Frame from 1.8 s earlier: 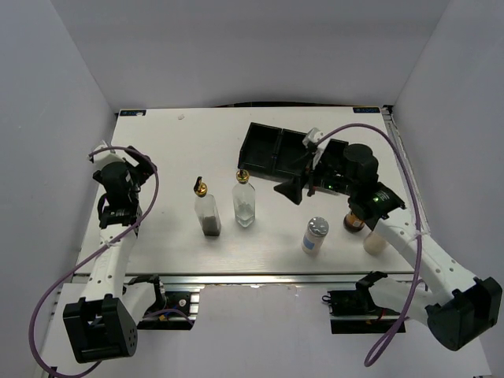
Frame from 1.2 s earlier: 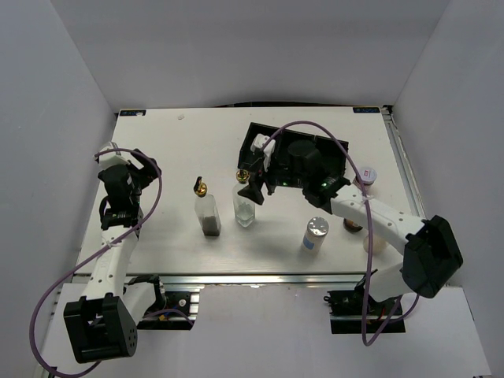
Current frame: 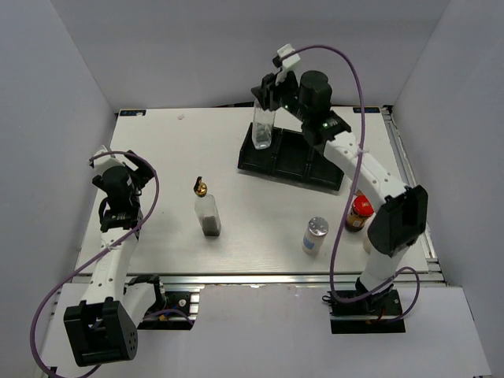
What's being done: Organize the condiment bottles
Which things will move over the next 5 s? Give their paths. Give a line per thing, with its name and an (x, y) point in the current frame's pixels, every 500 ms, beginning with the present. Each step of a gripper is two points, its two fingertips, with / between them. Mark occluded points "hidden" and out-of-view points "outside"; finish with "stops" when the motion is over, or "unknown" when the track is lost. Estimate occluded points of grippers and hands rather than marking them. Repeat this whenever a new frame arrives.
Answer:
clear glass bottle with gold spout: (264, 118) (262, 120) (260, 127) stops
glass bottle with dark contents: (207, 211) (207, 211) (207, 211) (207, 211) (207, 211) (207, 211) (207, 211) (207, 211) (212, 205) (232, 172) (249, 149)
robot's left gripper: (123, 177)/(144, 162) (123, 178)/(144, 162) (124, 177)/(145, 162) (128, 176)/(149, 162) (118, 143)/(140, 127) (180, 136)/(205, 133) (193, 168)/(222, 169) (190, 183)/(218, 184) (206, 180)/(218, 181) (222, 149)/(235, 150) (242, 116)/(254, 115)
robot's right gripper: (251, 89)/(260, 83) (250, 96)/(258, 92) (248, 102)/(254, 96) (244, 108)/(259, 93) (252, 96)/(270, 82) (288, 97)/(312, 88) (303, 107)/(329, 99) (311, 109)/(337, 102) (321, 126)/(346, 123) (334, 150)/(359, 152) (345, 153)/(371, 159)

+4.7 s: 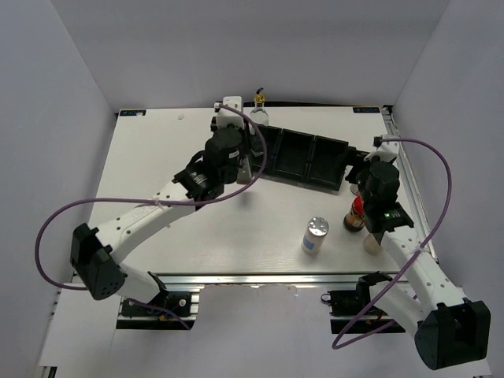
glass bottle with dark contents: (241, 156) (253, 144) (252, 139) stops
white shaker with blue label: (314, 235) (314, 235) (314, 235) (314, 235) (314, 235) (314, 235) (314, 235) (314, 235) (315, 235) (316, 227) (302, 169)
robot's left gripper: (232, 127)/(245, 127) (243, 111)/(255, 110) (244, 103)/(256, 102) (247, 101)/(258, 100) (248, 108)/(259, 108) (243, 110)/(269, 111) (227, 105)/(256, 107) (176, 152)/(203, 147) (166, 165)/(191, 157) (162, 166)/(188, 157) (161, 167)/(187, 159)
robot's right gripper: (340, 155)/(365, 160) (346, 153)/(372, 159) (344, 154)/(369, 160) (344, 152)/(369, 157) (341, 154)/(367, 158) (333, 160)/(358, 162) (315, 175)/(339, 174) (299, 206)/(324, 202) (302, 227)/(327, 221) (310, 222)/(328, 216) (296, 160)/(315, 155)

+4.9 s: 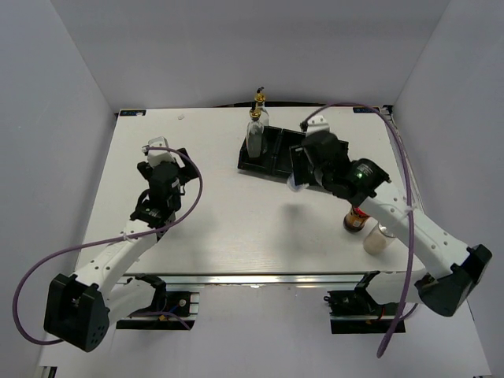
white shaker with blue label: (303, 173) (295, 140) (291, 139) stops
silver-lidded jar of beige powder: (383, 235) (383, 235) (383, 235) (383, 235) (383, 235) (382, 235) (379, 236) (379, 239) (387, 230) (387, 173) (340, 98)
robot's left gripper: (162, 167)/(187, 159) (156, 168)/(182, 159) (155, 167)/(181, 158) (160, 166)/(186, 157) (187, 151)/(212, 147) (196, 147)/(220, 145) (196, 147)/(220, 145) (196, 147)/(220, 145) (196, 147)/(220, 145) (192, 148)/(216, 146) (188, 147)/(213, 144)
robot's right gripper: (297, 171)/(316, 166) (289, 133)/(305, 128) (285, 132)/(306, 127) (296, 122)/(321, 117) (380, 172)/(408, 182) (383, 202)/(407, 218) (374, 218)/(396, 233) (373, 224)/(393, 238) (376, 226)/(397, 239) (404, 158)/(426, 172) (317, 97)/(339, 98)

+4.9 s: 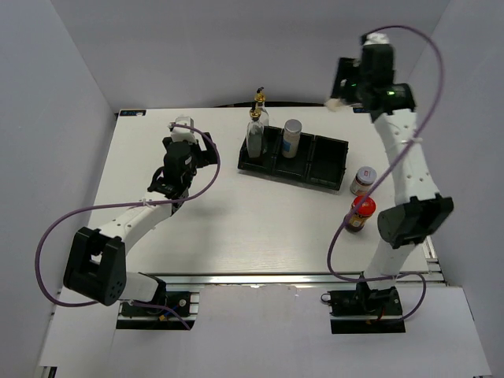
silver-lidded jar of beige powder: (346, 92) (298, 142) (295, 142) (291, 144) stops
red-lidded sauce jar: (359, 214) (359, 214) (359, 214) (359, 214) (359, 214) (359, 214) (359, 214) (356, 203) (346, 159) (330, 129) (328, 128)
robot's left gripper: (189, 147)/(214, 144) (185, 147)/(210, 144) (185, 148)/(210, 146) (184, 148)/(209, 145) (186, 149)/(211, 147) (184, 156)/(209, 153) (184, 158)/(208, 154) (183, 160)/(208, 156) stops
robot's right gripper: (336, 89)/(359, 92) (287, 130)/(307, 127) (286, 131)/(306, 128) (280, 139)/(298, 137) (280, 135)/(303, 133) (341, 171)/(368, 178) (350, 205)/(376, 212) (351, 207)/(372, 212) (340, 148)/(361, 152) (321, 123)/(340, 125) (322, 126)/(340, 127)

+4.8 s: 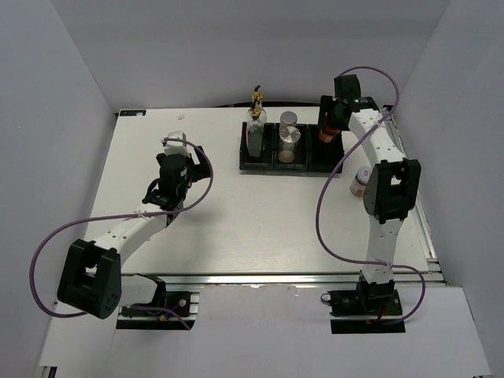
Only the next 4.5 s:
small white-lidded jar: (363, 181) (363, 181) (363, 181) (364, 182) (363, 178) (336, 151) (324, 148) stops
robot's left gripper: (182, 164)/(207, 160) (183, 164)/(207, 160) (183, 163)/(207, 159) (181, 162)/(206, 157) (181, 161)/(206, 157) (182, 163)/(206, 159) (180, 164)/(204, 159) (180, 164)/(204, 159) (176, 165)/(200, 159) (157, 173)/(181, 161)
robot's right gripper: (322, 127)/(341, 128) (317, 130)/(338, 132) (330, 119)/(355, 122) (356, 167)/(379, 174) (357, 180)/(374, 186) (325, 143)/(343, 145) (318, 147)/(335, 148) (314, 146)/(336, 149) (336, 135)/(362, 141) (335, 177)/(359, 184)

